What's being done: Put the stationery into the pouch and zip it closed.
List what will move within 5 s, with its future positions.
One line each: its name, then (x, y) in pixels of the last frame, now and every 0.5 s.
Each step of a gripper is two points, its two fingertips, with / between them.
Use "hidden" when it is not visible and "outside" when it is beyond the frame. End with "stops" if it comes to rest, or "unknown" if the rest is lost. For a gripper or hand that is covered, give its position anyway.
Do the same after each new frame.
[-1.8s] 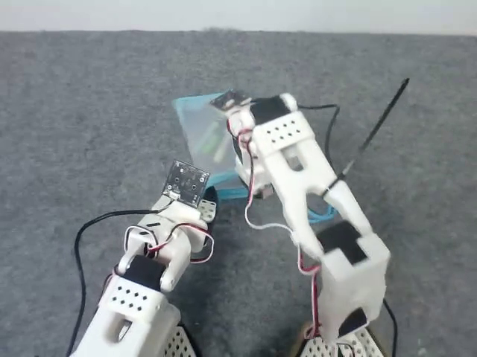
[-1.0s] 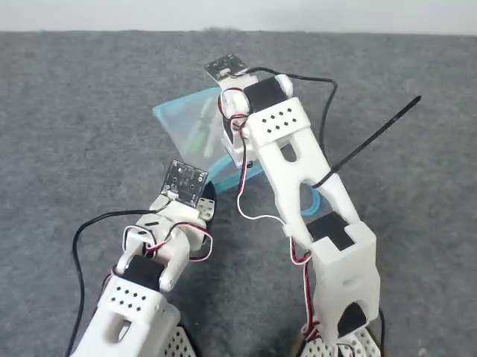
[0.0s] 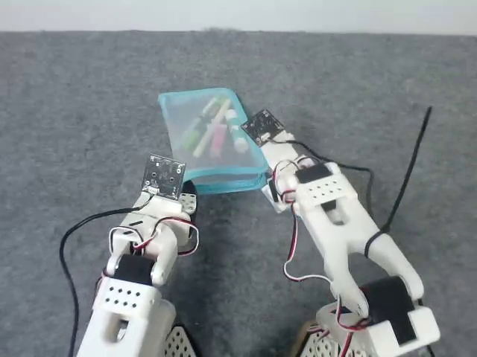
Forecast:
blue mesh zipper pouch: (213, 139) (211, 140) (204, 138) (209, 140) (214, 141) (215, 141) (216, 141) (223, 145) (237, 156) (238, 165) (213, 155)
green and black marker: (203, 125) (203, 125) (195, 125) (200, 126) (206, 127) (207, 127) (207, 127) (218, 129) (242, 141) (246, 154) (216, 144)
white pen: (212, 128) (211, 128) (203, 126) (209, 128) (215, 129) (216, 129) (216, 129) (226, 133) (248, 147) (251, 160) (222, 149)
pink eraser: (218, 141) (218, 140) (212, 139) (217, 140) (222, 140) (223, 141) (223, 141) (223, 141) hidden (248, 163) (220, 152)
green and white glue stick: (236, 132) (236, 133) (227, 130) (234, 132) (240, 134) (241, 134) (241, 134) (249, 138) (269, 150) (276, 158) (247, 147)
left gripper: (184, 179)/(189, 181) (183, 179)/(189, 181) (183, 179)/(188, 181) (183, 179)/(188, 181) (183, 179)/(188, 181) (183, 179)/(189, 181) (183, 179)/(189, 181) (182, 179)/(187, 181) (178, 179)/(183, 180) (166, 177)/(172, 178) (149, 174)/(154, 175)
right gripper: (263, 171)/(276, 165) (253, 170)/(263, 162) (242, 165)/(248, 161) (250, 169)/(256, 165) (257, 173)/(263, 169) (253, 162)/(264, 155) (260, 158)/(268, 153) (250, 160)/(259, 154) (221, 174)/(235, 162) (210, 199)/(226, 182) (222, 209)/(239, 191)

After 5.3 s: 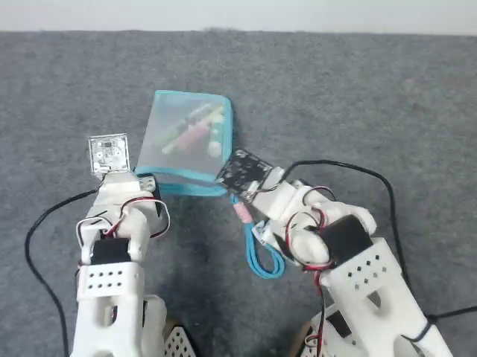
blue mesh zipper pouch: (189, 143) (192, 141) (192, 141) (196, 144) (200, 147) (203, 150) (206, 148) (207, 146) (205, 140) (211, 141) (223, 152)
green and black marker: (186, 127) (189, 126) (189, 126) (195, 128) (200, 131) (205, 134) (207, 132) (208, 130) (207, 125) (216, 126) (228, 137)
white pen: (192, 132) (196, 129) (196, 129) (201, 133) (206, 136) (211, 139) (213, 137) (214, 136) (212, 131) (220, 132) (234, 142)
pink eraser: (193, 136) (196, 135) (196, 135) (201, 138) (207, 142) (212, 146) (214, 144) (215, 142) (213, 140) hidden (235, 146)
green and white glue stick: (216, 135) (220, 134) (220, 134) (225, 138) (229, 143) (234, 147) (237, 145) (238, 142) (238, 139) hidden (256, 146)
left gripper: (141, 173)/(147, 173) (149, 173)/(155, 173) (149, 173)/(155, 173) (149, 174)/(155, 175) (148, 175)/(154, 176) (148, 176)/(154, 177) (152, 176)/(158, 177) (154, 175)/(160, 176) stops
right gripper: (243, 199)/(259, 182) (228, 187)/(243, 173) (224, 184)/(236, 173) (217, 193)/(229, 181) (211, 201)/(222, 189) (204, 210)/(215, 196) (212, 200)/(223, 188) (224, 186)/(234, 177) (224, 165)/(233, 159) (200, 169)/(212, 158) (193, 196)/(215, 176)

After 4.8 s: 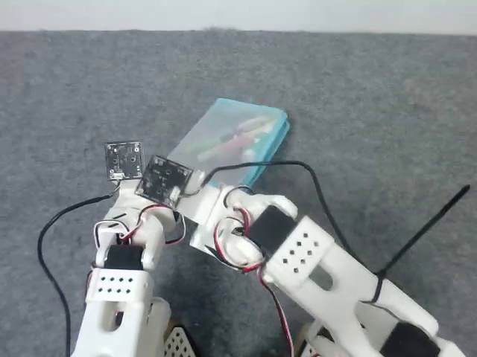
blue mesh zipper pouch: (224, 152) (222, 151) (220, 150) (219, 149) (216, 146) (208, 141) (206, 137) (205, 137) (200, 145) (188, 143) (183, 139)
green and black marker: (230, 138) (227, 135) (224, 133) (222, 132) (218, 131) (208, 129) (202, 128) (201, 128) (197, 131) (191, 127) (188, 124)
white pen: (235, 143) (232, 141) (229, 139) (227, 138) (222, 137) (212, 135) (205, 135) (205, 135) (200, 139) (194, 136) (191, 132)
pink eraser: (236, 146) (233, 145) (230, 145) (228, 144) (226, 140) (217, 136) (212, 133) (213, 132) (210, 136) (205, 135) (202, 132)
green and white glue stick: (257, 147) (254, 146) (252, 145) (250, 145) (246, 141) hidden hidden hidden hidden (224, 138) (223, 136)
left gripper: (157, 173)/(162, 174) (157, 173)/(163, 175) (158, 173)/(164, 176) (158, 173)/(165, 176) (157, 172)/(163, 175) (155, 168)/(163, 169) (148, 165)/(163, 165) (198, 181)/(214, 183) (221, 190)/(230, 192) (204, 187)/(210, 188) (192, 184)/(198, 186)
right gripper: (189, 195)/(206, 177) (200, 197)/(228, 174) (212, 200)/(250, 171) (213, 201)/(255, 166) (216, 180)/(246, 156) (229, 158)/(241, 149) (239, 148)/(245, 143) (242, 145)/(248, 140) (236, 156)/(242, 151) (241, 160)/(250, 154) (235, 160)/(247, 149)

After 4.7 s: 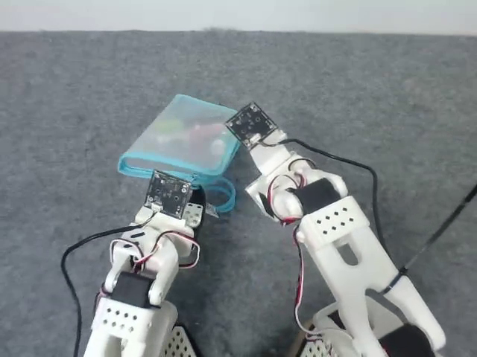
blue mesh zipper pouch: (183, 141) (182, 139) (182, 137) (183, 136) (186, 140) (188, 140) (187, 139) (186, 139) (185, 136) (180, 127) (186, 129)
green and black marker: (188, 125) (188, 123) (188, 120) (189, 120) (191, 122) (194, 121) (193, 120) (193, 120) (192, 117) (188, 109) (193, 109)
white pen: (191, 134) (191, 131) (191, 129) (192, 128) (195, 130) (198, 129) (197, 129) (197, 128) (195, 126) (192, 118) (196, 118)
pink eraser: (203, 133) (202, 131) (200, 129) (201, 128) (202, 130) (203, 129) (203, 129) (203, 128) (202, 126) (198, 119) (200, 120)
green and white glue stick: (224, 138) (222, 135) (221, 133) (221, 132) (223, 135) (226, 134) (225, 134) (224, 133) (222, 131) (218, 123) (223, 124)
left gripper: (194, 184)/(200, 186) (191, 184)/(197, 186) (189, 184)/(195, 185) (188, 184)/(194, 186) (189, 184)/(195, 187) (190, 184)/(196, 186) (187, 184)/(193, 186) (185, 184)/(191, 185) (183, 184)/(189, 185) stops
right gripper: (244, 161)/(254, 154) (229, 160)/(242, 146) (213, 160)/(229, 138) (205, 162)/(219, 142) (217, 167)/(232, 155) (247, 161)/(262, 149) (227, 162)/(248, 144) (208, 162)/(233, 140) (192, 162)/(219, 138) (186, 160)/(202, 144) (192, 161)/(208, 147)

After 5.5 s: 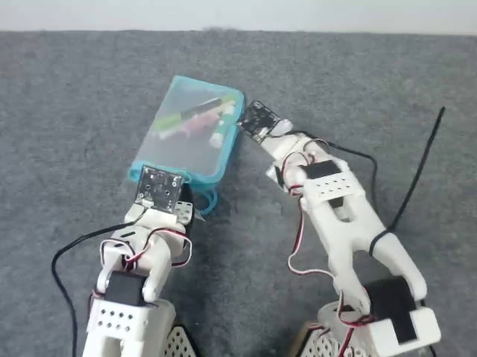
blue mesh zipper pouch: (189, 132) (205, 140) (226, 156) (227, 163) (227, 163) (227, 163) (227, 163) (228, 163) stops
green and black marker: (195, 111) (203, 119) (214, 134) (215, 138) stops
white pen: (197, 120) (206, 126) (219, 139) (221, 143) stops
pink eraser: (200, 123) (211, 129) (225, 141) (226, 146) stops
green and white glue stick: (222, 126) (233, 128) (248, 135) stops
left gripper: (181, 182)/(187, 184) (203, 188)/(211, 192) (232, 204)/(245, 213) (209, 209)/(227, 220) (194, 216)/(206, 225) (180, 214)/(196, 221) (163, 201)/(186, 205) (163, 201)/(186, 205) (163, 201)/(186, 205) (163, 201)/(183, 204) (164, 201)/(179, 203)
right gripper: (252, 150)/(265, 139) (275, 149)/(288, 141) (305, 156)/(321, 152) (294, 176)/(310, 170) (280, 199)/(294, 191) (268, 198)/(283, 192) (258, 186)/(277, 185) (258, 196)/(277, 196) (262, 198)/(274, 199) (266, 193)/(274, 194) (269, 186)/(276, 185)

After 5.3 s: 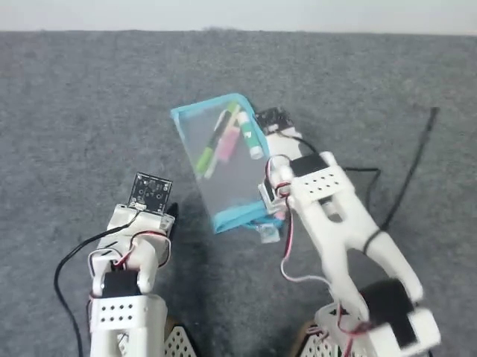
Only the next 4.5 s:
blue mesh zipper pouch: (232, 160) (233, 147) (230, 149) (225, 150) (222, 151) (229, 154) (235, 157) (238, 160) (237, 160) (234, 158)
green and black marker: (218, 136) (218, 129) (217, 132) (212, 134) (210, 135) (220, 137) (229, 139) (234, 141) stops
white pen: (223, 141) (224, 133) (223, 136) (219, 138) (217, 141) (225, 145) (234, 148) stops
pink eraser: (229, 144) (231, 132) (231, 133) (227, 135) (226, 139) (235, 143) (244, 148) (248, 151) (247, 152) hidden
green and white glue stick: (250, 135) (252, 123) (253, 126) (253, 128) hidden hidden hidden (270, 156) stops
left gripper: (164, 201)/(176, 202) (142, 178)/(178, 180) (159, 178)/(200, 184) (175, 179)/(205, 184) (186, 181)/(192, 183) (187, 183)/(193, 186) (188, 186)/(194, 188) (188, 187)/(194, 189) (188, 187)/(194, 188) (184, 182)/(190, 184)
right gripper: (271, 182)/(278, 180) (273, 158)/(279, 155) (269, 152)/(276, 149) (261, 151)/(267, 147) (249, 160)/(261, 153) (245, 177)/(268, 162) (240, 193)/(275, 170) (240, 203)/(286, 169) (237, 196)/(285, 162) (237, 181)/(270, 160)

